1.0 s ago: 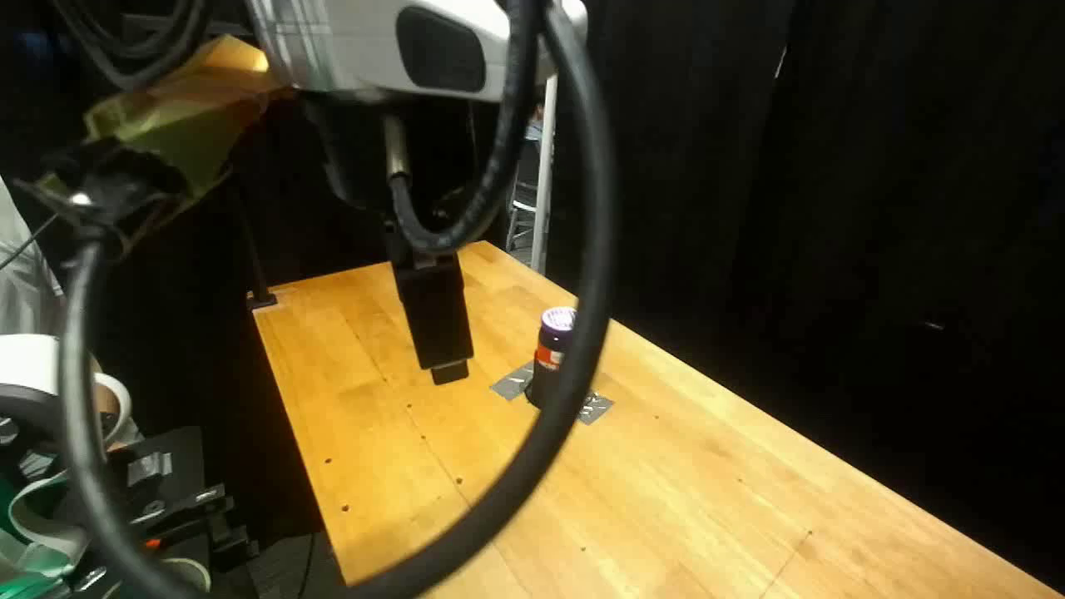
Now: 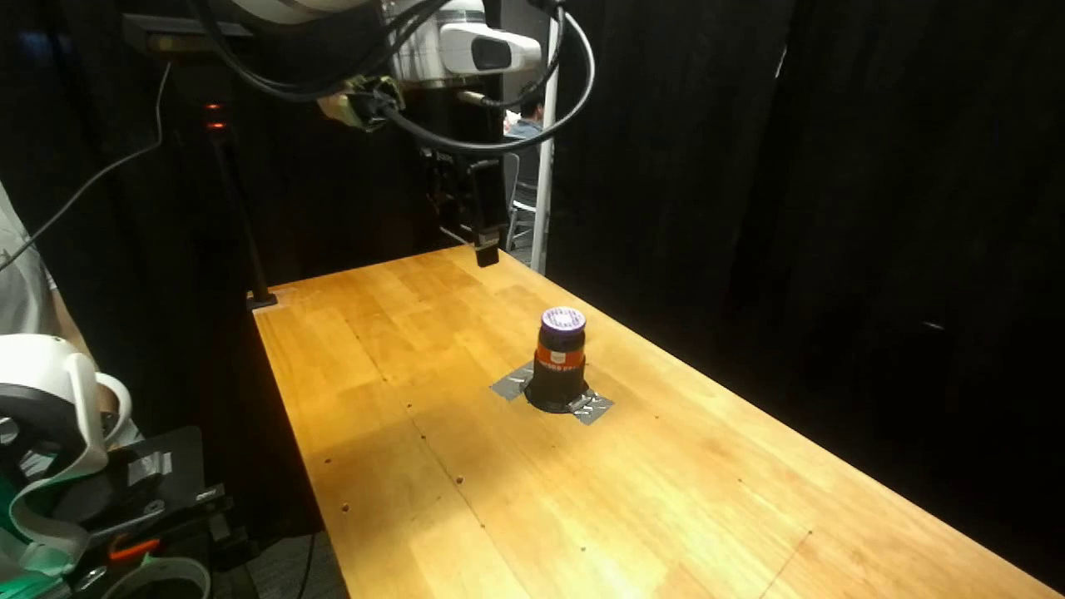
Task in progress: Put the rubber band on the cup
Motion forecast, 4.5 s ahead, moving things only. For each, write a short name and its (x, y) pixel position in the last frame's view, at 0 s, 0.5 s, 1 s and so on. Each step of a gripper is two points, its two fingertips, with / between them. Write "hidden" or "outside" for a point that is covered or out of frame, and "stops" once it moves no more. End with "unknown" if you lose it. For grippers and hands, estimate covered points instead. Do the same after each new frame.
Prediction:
thin rubber band: (474, 243) (540, 263) (576, 292) (578, 320) (570, 337) (561, 335) (540, 343) (541, 355) (546, 351) (557, 340)
gripper: (489, 264)/(456, 240) (567, 279)/(530, 260) (606, 314)/(569, 291) (596, 341)/(562, 312) (587, 357)/(555, 325) (576, 356)/(544, 322) (554, 373)/(522, 335) (538, 373)/(521, 353) (539, 362)/(537, 360) (545, 348)/(542, 345)

